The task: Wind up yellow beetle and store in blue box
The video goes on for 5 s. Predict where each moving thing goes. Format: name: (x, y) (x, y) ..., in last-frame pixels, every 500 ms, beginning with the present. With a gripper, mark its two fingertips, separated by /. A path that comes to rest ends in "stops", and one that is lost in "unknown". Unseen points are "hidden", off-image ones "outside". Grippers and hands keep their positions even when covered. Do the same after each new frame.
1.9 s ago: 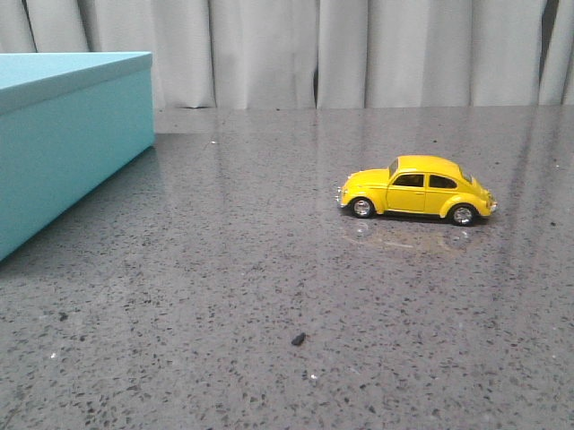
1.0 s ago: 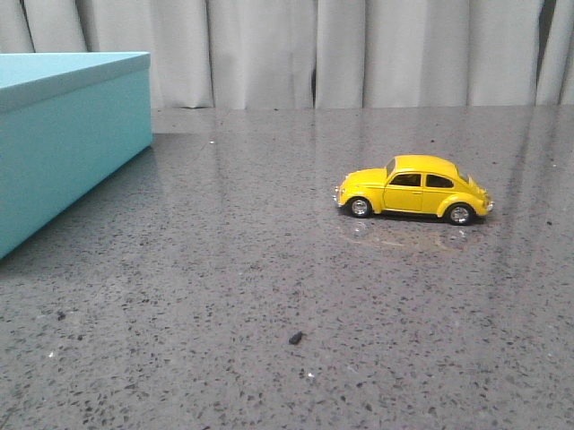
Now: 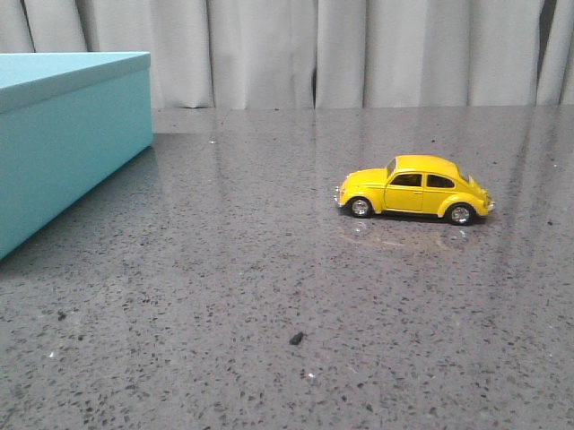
yellow toy beetle car: (414, 189) (414, 189) (414, 189) (414, 189) (414, 189) (414, 189) (414, 189) (414, 189) (412, 189) (413, 189) (434, 190)
right gripper: outside outside outside outside outside (404, 134)/(422, 140) (412, 140)/(430, 146) (415, 144)/(433, 150) (407, 150)/(422, 156) (408, 158)/(420, 162) (437, 161)/(450, 165)

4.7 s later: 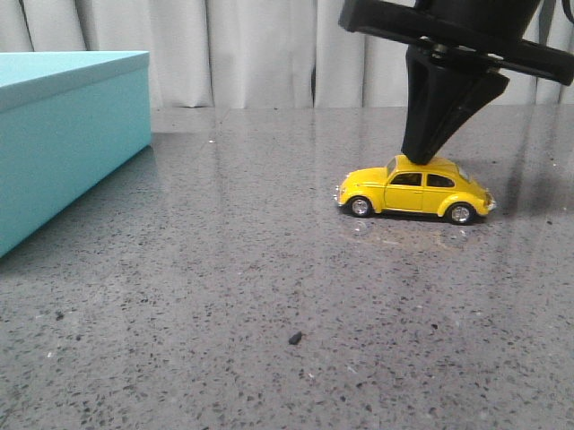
yellow toy beetle car: (415, 189) (447, 191) (458, 191) (364, 185) (208, 178) (159, 175) stops
left gripper: outside outside outside outside outside outside outside outside (139, 72)/(157, 25) (140, 119)/(160, 75) (142, 160)/(163, 121)
right gripper: (410, 159)/(422, 163) (456, 163)/(468, 166) (496, 163)/(510, 165) (509, 150)/(528, 151) outside outside outside outside outside outside outside

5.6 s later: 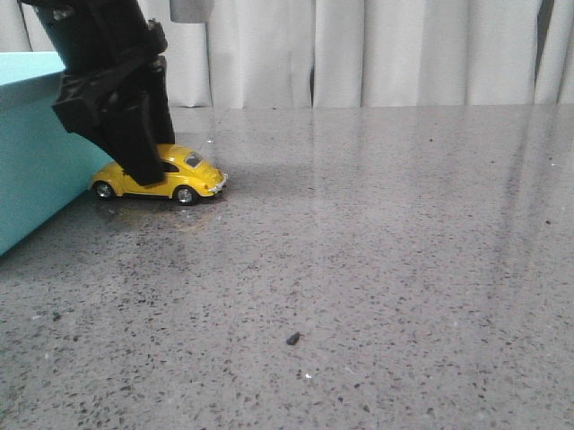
yellow toy beetle car: (159, 175) (167, 169) (176, 36) hidden hidden hidden hidden hidden hidden hidden hidden
left gripper: (152, 182)/(165, 158) (167, 184)/(177, 162) outside outside outside outside outside (22, 148)/(13, 134) outside outside outside

